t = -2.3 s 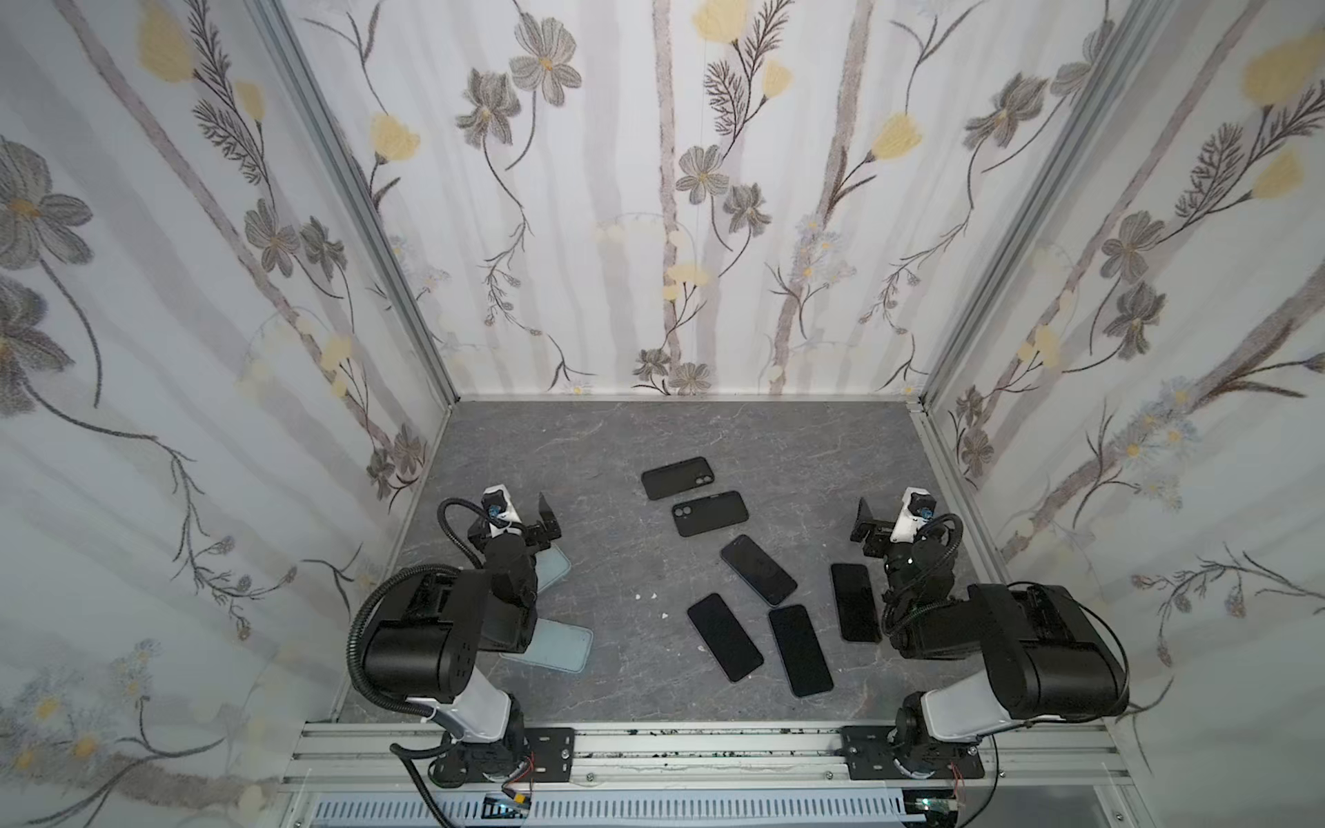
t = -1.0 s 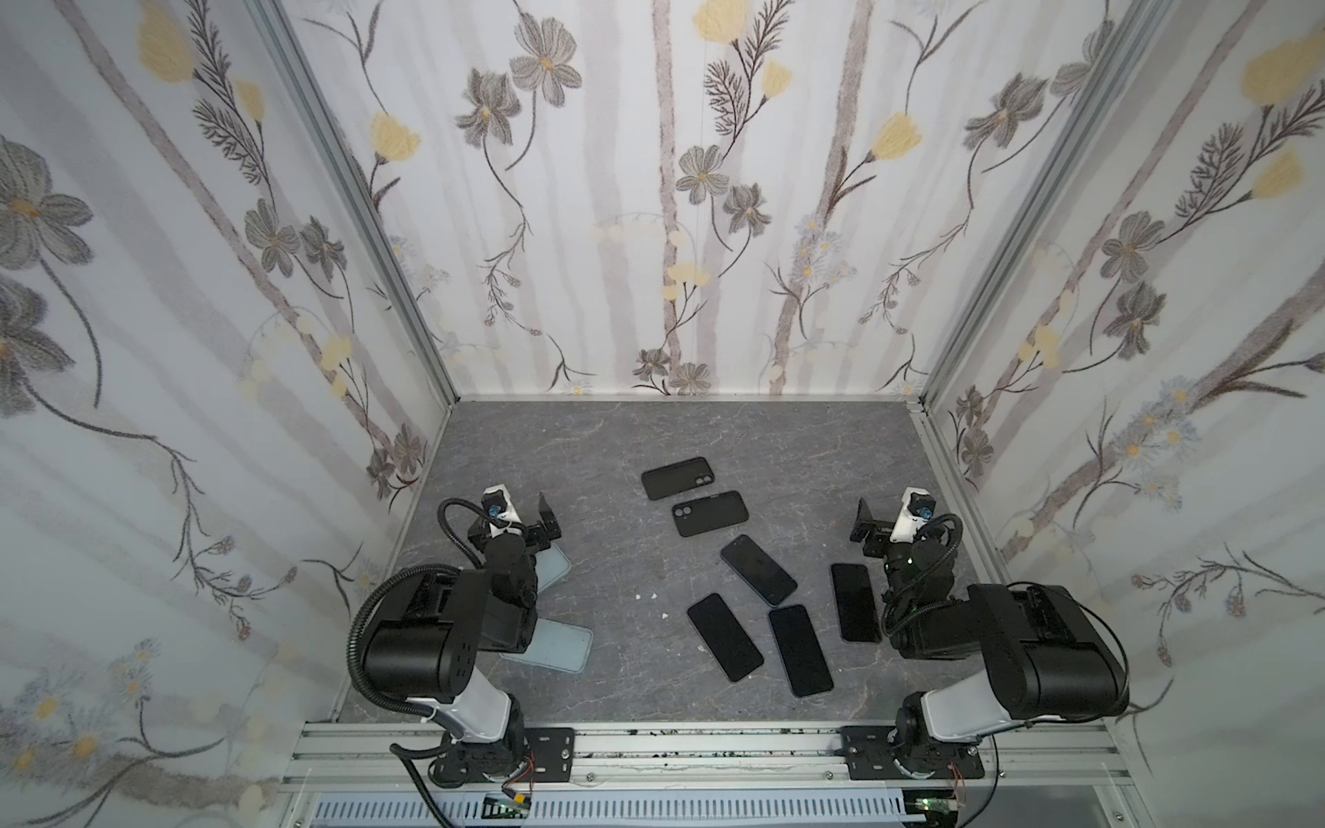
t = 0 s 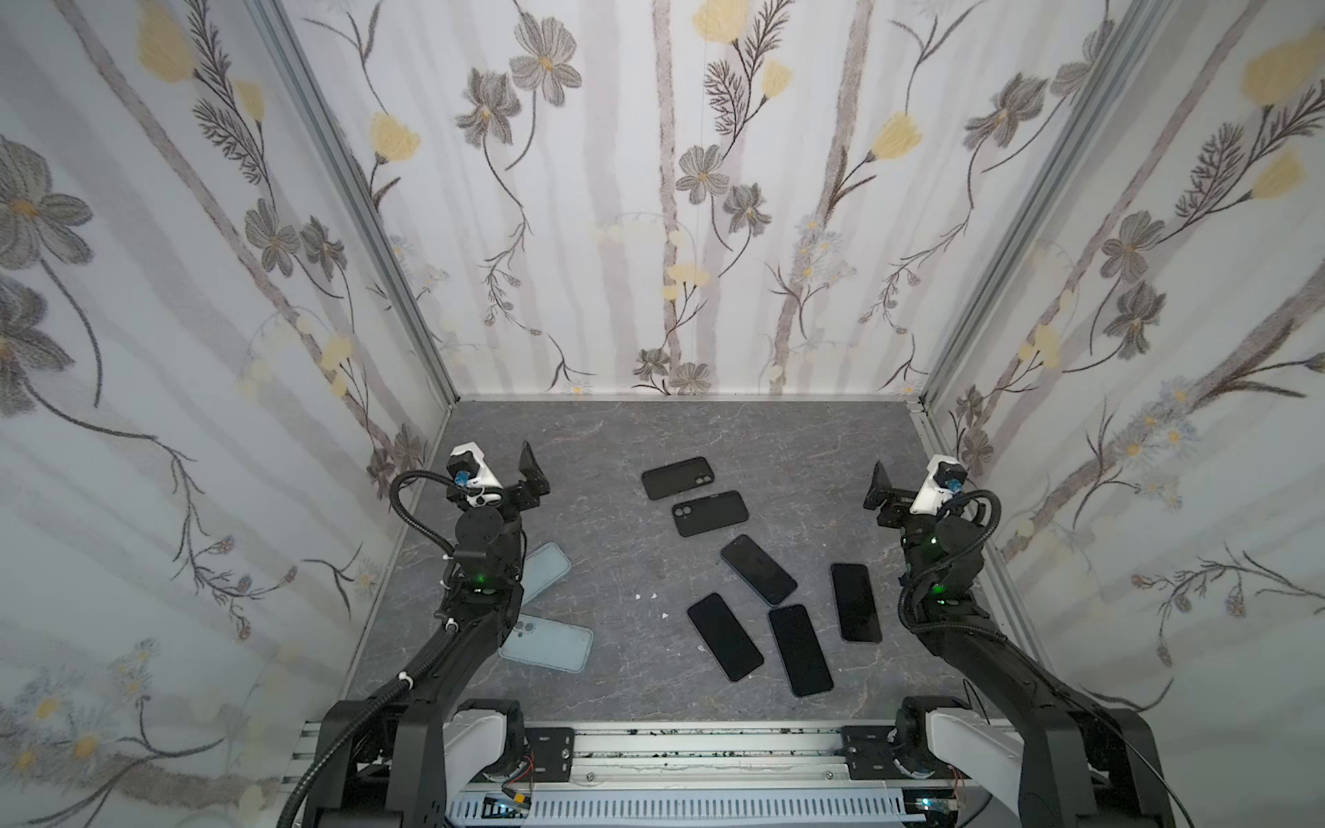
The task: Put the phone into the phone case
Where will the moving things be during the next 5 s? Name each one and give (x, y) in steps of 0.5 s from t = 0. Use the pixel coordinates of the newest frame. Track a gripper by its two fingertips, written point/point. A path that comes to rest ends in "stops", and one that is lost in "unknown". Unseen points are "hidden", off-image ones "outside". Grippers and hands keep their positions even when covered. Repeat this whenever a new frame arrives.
left gripper: (472, 445)/(526, 439) (553, 473)/(598, 479) (634, 500)/(671, 520) (655, 516)/(688, 541) (648, 520)/(682, 545) stops
right gripper: (878, 460)/(927, 464) (841, 498)/(865, 486) (804, 537)/(802, 509) (779, 568)/(768, 534) (753, 571)/(759, 537) (735, 571)/(756, 538) (729, 571)/(761, 544) (729, 573)/(760, 546) (729, 573)/(760, 546) (732, 570)/(760, 545) (747, 557)/(773, 539)

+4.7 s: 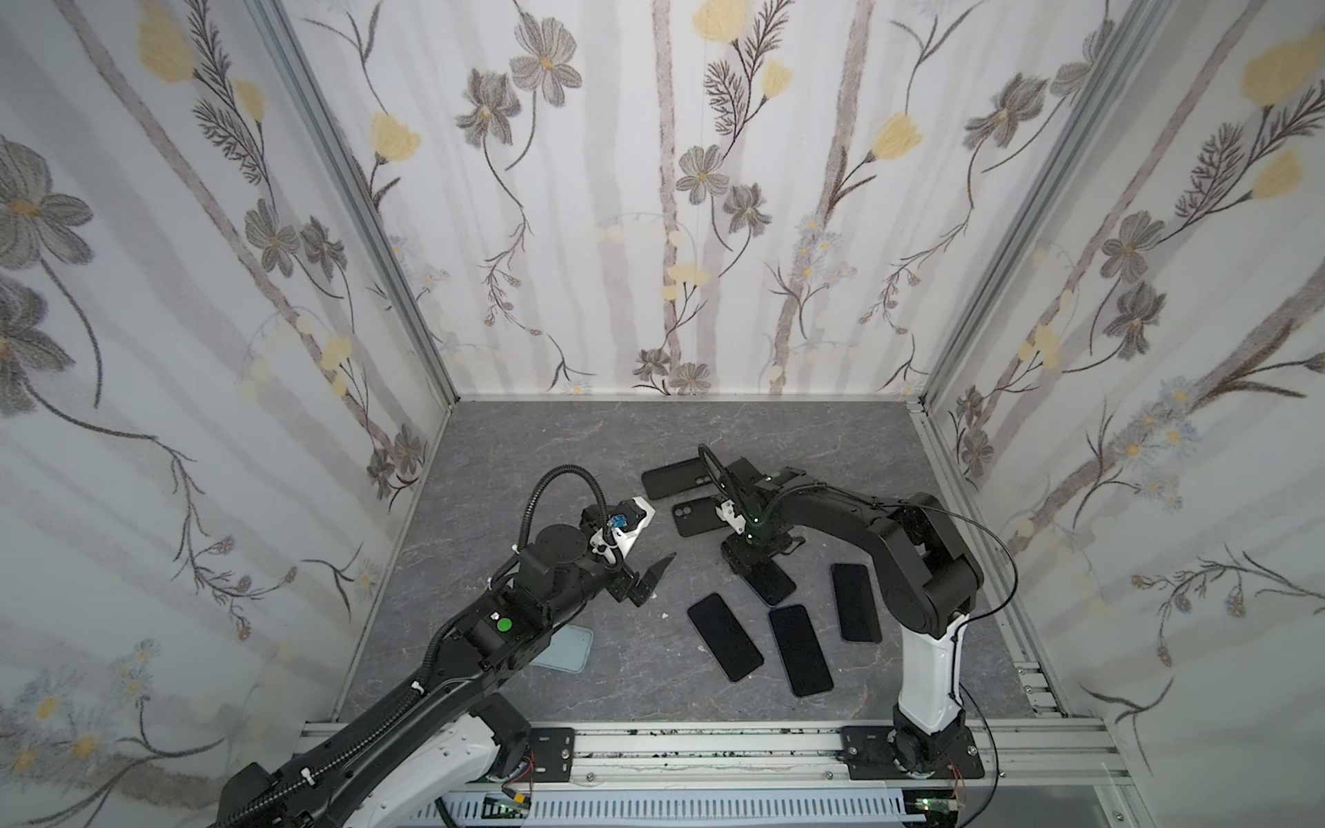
black phone with blue edge: (760, 567) (776, 555) (784, 552) (787, 546) (781, 519) (780, 475) (765, 460) (746, 460) (733, 458) (723, 455) (708, 436)
left gripper: (644, 526)/(677, 551) (644, 526)/(677, 551) (659, 512)/(694, 535) (683, 513)/(718, 536) (690, 511)/(725, 534) (700, 509)/(734, 530) (708, 506)/(743, 523) (708, 497)/(739, 512) (703, 494)/(723, 503) (695, 490)/(710, 496) (683, 470)/(697, 476)
right gripper: (735, 567)/(760, 544) (756, 551)/(783, 536) (767, 546)/(795, 536) (772, 538)/(799, 530) (768, 504)/(793, 500) (770, 459)/(792, 456) (759, 445)/(781, 441) (743, 444)/(765, 441) (733, 442)/(754, 440) (739, 435)/(761, 432) (775, 412)/(804, 399)

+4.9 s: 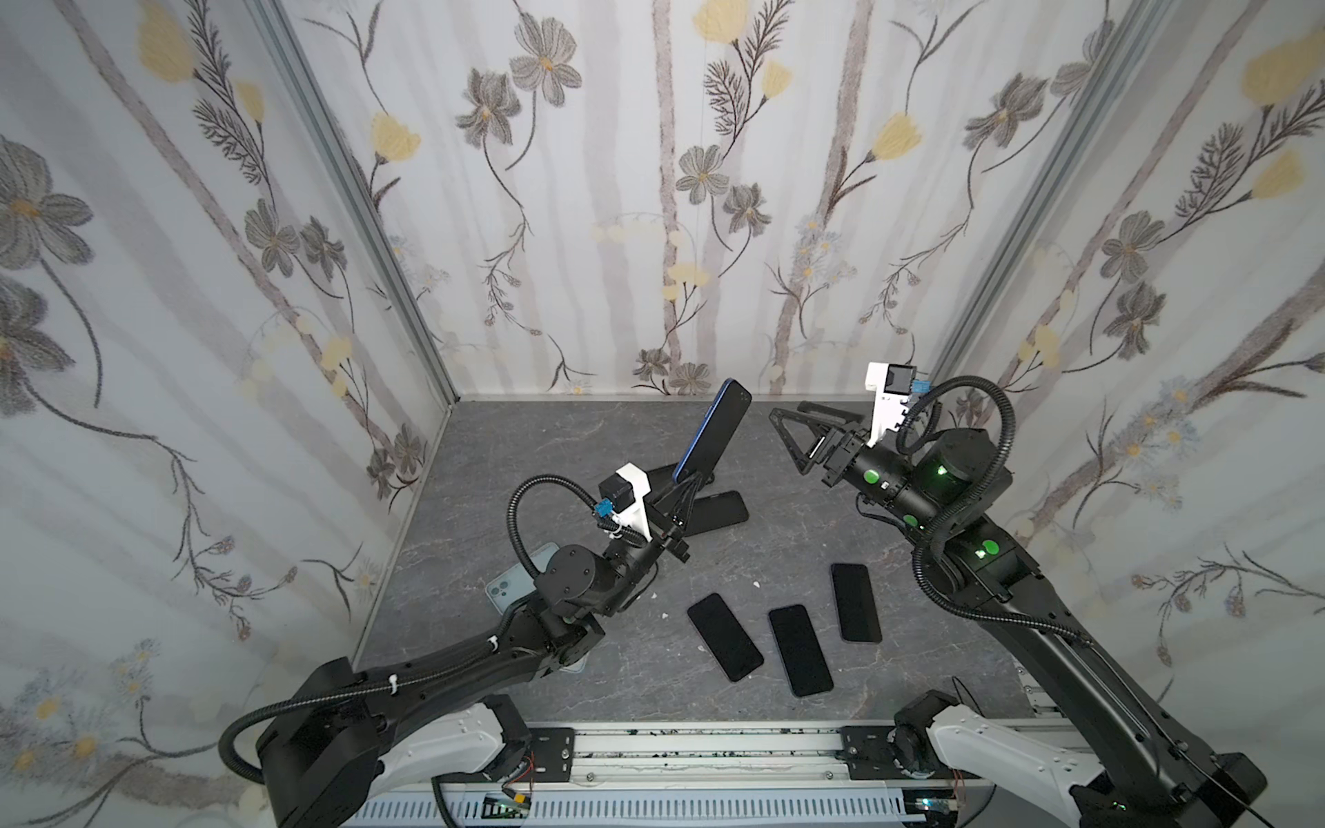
black phone with blue edge: (710, 435) (698, 439) (691, 446) (686, 438) (687, 449) (717, 438) (734, 439) (749, 440) (754, 447) stops
left gripper: (685, 470)/(700, 476) (675, 470)/(687, 476) (668, 471)/(678, 477) (663, 457)/(672, 463) (665, 464)/(673, 470) (688, 451)/(695, 457) (701, 453)/(705, 460) (711, 456)/(715, 464) stops
right gripper: (770, 412)/(801, 404) (793, 410)/(814, 379) (798, 398)/(807, 377) (801, 372)/(817, 360) (783, 400)/(801, 385) (806, 432)/(819, 403) (807, 439)/(813, 407) (797, 446)/(803, 414) (788, 443)/(794, 426) (783, 443)/(789, 435) (785, 447)/(791, 438)

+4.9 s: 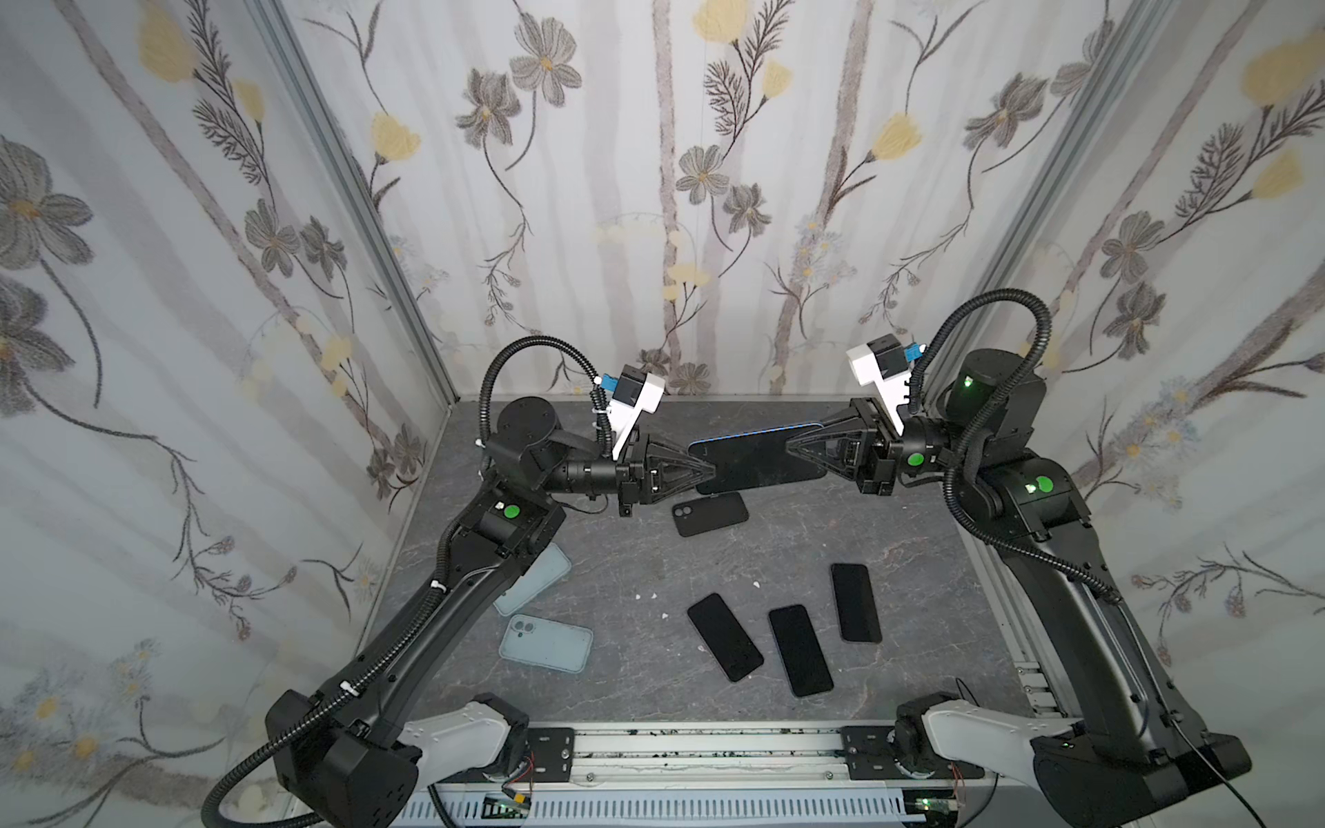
black phone with blue edge: (758, 457) (762, 446) (787, 418) (824, 400) (826, 423) (827, 432) (828, 440) (821, 447) (803, 462) (775, 489) (746, 520)
black phone case: (710, 511) (710, 511) (710, 511) (710, 511) (710, 512) (710, 514) (710, 517) (708, 531) (709, 544) (715, 549) (718, 551)
left gripper: (714, 468)/(716, 474) (705, 443)/(712, 462) (679, 421)/(697, 436) (660, 436)/(679, 448) (679, 478)/(683, 510) (680, 490)/(683, 517) (681, 501)/(683, 525) (680, 516)/(678, 540) (682, 528)/(677, 553) (684, 526)/(680, 550) (687, 522)/(683, 542)
right gripper: (785, 447)/(791, 439) (787, 445)/(793, 436) (805, 423)/(811, 415) (827, 406)/(834, 397) (826, 427)/(832, 419) (826, 435)/(832, 426) (826, 442)/(832, 434) (819, 449)/(825, 440) (801, 465)/(806, 456) (773, 492)/(777, 484) (745, 522)/(749, 513)

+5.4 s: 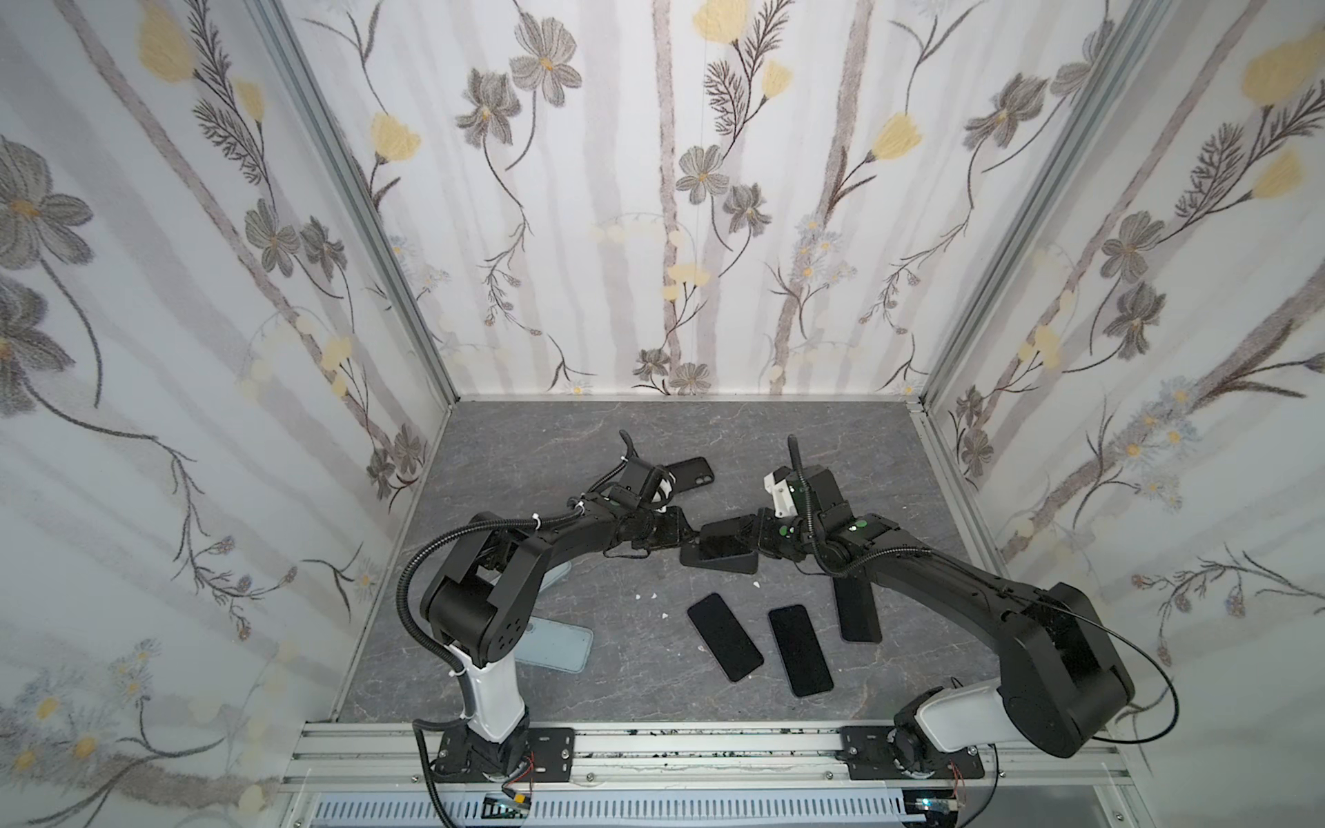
right gripper: (737, 540)/(739, 530) (735, 543)/(737, 533) (746, 546)/(747, 536) (756, 550)/(756, 539) (756, 554)/(756, 543) (752, 558)/(752, 547) (749, 559)/(749, 548) (748, 558)/(749, 545) (749, 555)/(752, 541) (753, 552)/(756, 538) (761, 554)/(762, 542)

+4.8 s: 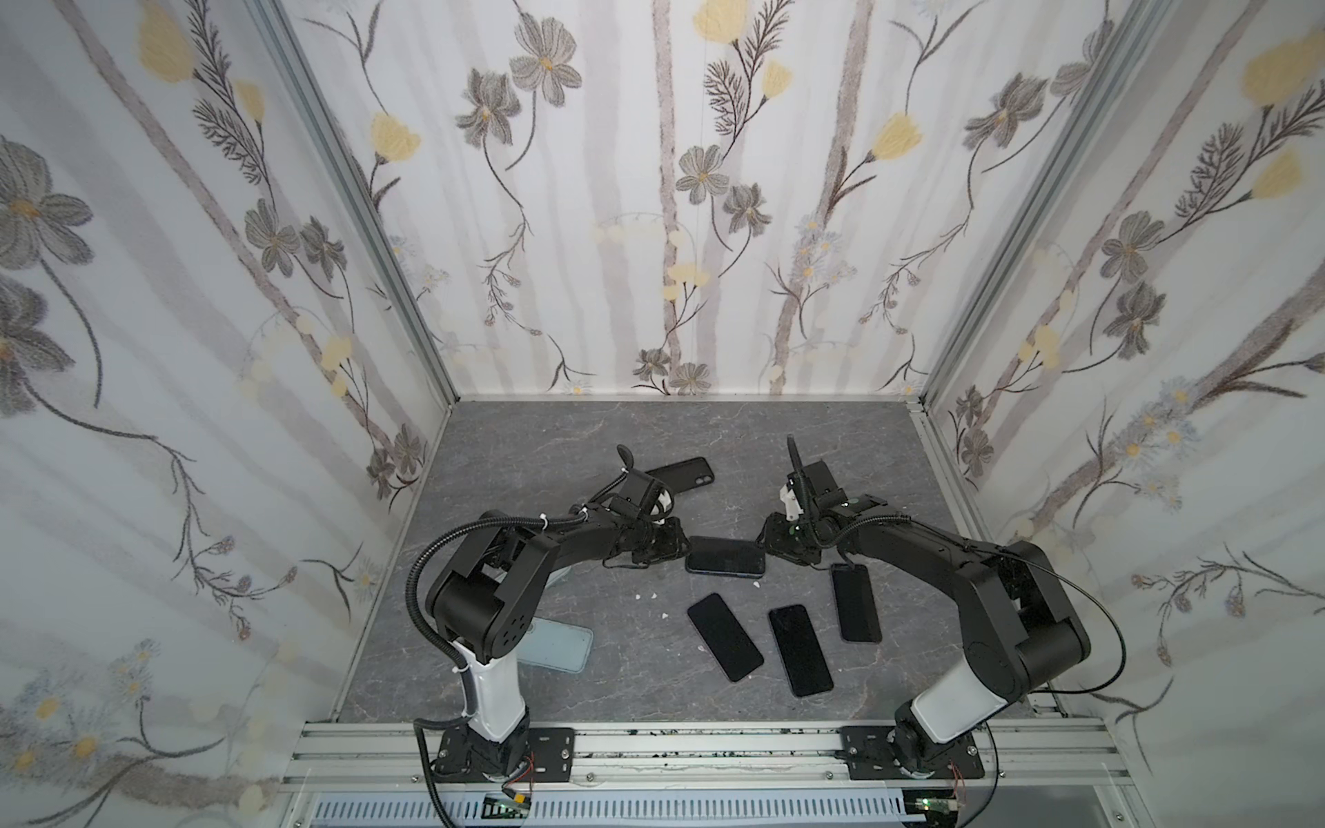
left gripper: (689, 544)/(683, 557) (692, 546)/(685, 559) (693, 546)/(687, 559) (692, 546)/(685, 559) (692, 546)/(685, 559) (692, 546)/(685, 559) (688, 546)/(684, 559) (685, 546)/(680, 558) (684, 536)/(679, 549) (686, 500)/(678, 515) (681, 495)/(673, 511)
right gripper: (758, 551)/(760, 538) (766, 559)/(766, 546) (765, 559)/(765, 546) (764, 560)/(763, 546) (764, 561)/(762, 546) (764, 561)/(762, 546) (762, 561)/(760, 546) (758, 561)/(756, 546) (754, 554)/(752, 539) (756, 521)/(754, 506) (781, 511)/(778, 495)

